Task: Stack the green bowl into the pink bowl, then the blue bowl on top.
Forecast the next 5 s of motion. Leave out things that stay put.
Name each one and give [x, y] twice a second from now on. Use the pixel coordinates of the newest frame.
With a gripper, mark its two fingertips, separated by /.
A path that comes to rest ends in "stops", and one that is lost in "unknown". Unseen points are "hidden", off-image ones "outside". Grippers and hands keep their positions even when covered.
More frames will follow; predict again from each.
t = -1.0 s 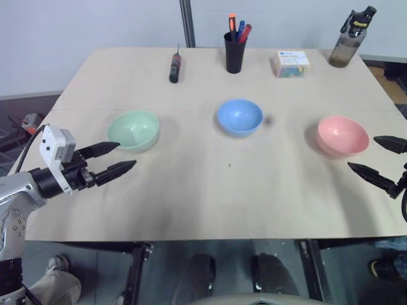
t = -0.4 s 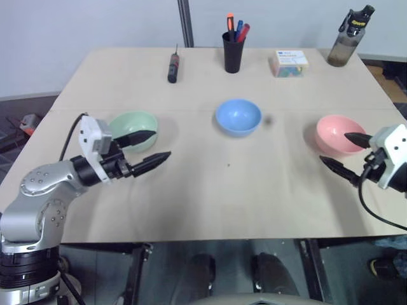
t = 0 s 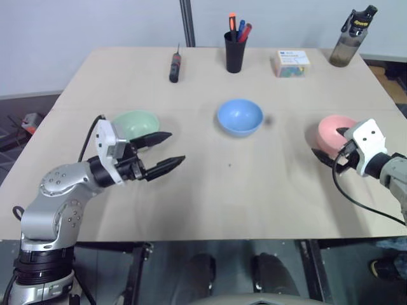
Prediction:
pink bowl: [342, 136] [342, 136] [324, 129] [278, 147] [253, 158] stops
green bowl: [132, 131] [132, 131] [132, 131] [132, 131] [133, 129] [136, 122] [190, 103] [248, 141] [256, 154] stops
blue bowl: [240, 117] [240, 117] [240, 117] [240, 117] [240, 117] [240, 117] [240, 117] [240, 117] [240, 117] [240, 112] [246, 102]
left gripper: [172, 133]/[186, 156] [185, 135]/[198, 159] [184, 134]/[199, 157] [168, 130]/[186, 149] [145, 125]/[167, 141] [147, 126]/[162, 137] [195, 121]/[202, 129] [245, 133]/[241, 152] [224, 115]/[224, 135] [233, 114]/[233, 128] [235, 118]/[237, 126]
right gripper: [336, 130]/[311, 149] [328, 136]/[314, 147] [304, 138]/[298, 142] [263, 155]/[257, 170] [245, 147]/[234, 176] [251, 131]/[237, 161] [280, 131]/[262, 160] [304, 139]/[280, 165] [310, 133]/[284, 159] [314, 131]/[287, 155] [325, 141]/[298, 166]

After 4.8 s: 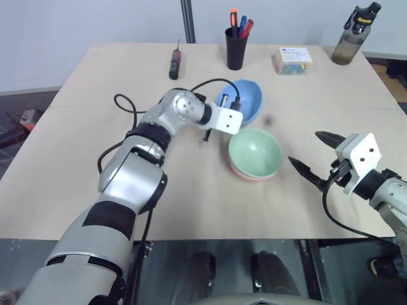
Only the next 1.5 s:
blue bowl: [239, 104] [256, 100] [257, 158] [252, 150]
left gripper: [231, 117]/[234, 125] [239, 120]/[242, 129] [251, 123]/[245, 144] [190, 128]/[202, 152]
right gripper: [315, 133]/[288, 157] [342, 154]/[314, 179] [333, 152]/[305, 177] [339, 149]/[317, 174]

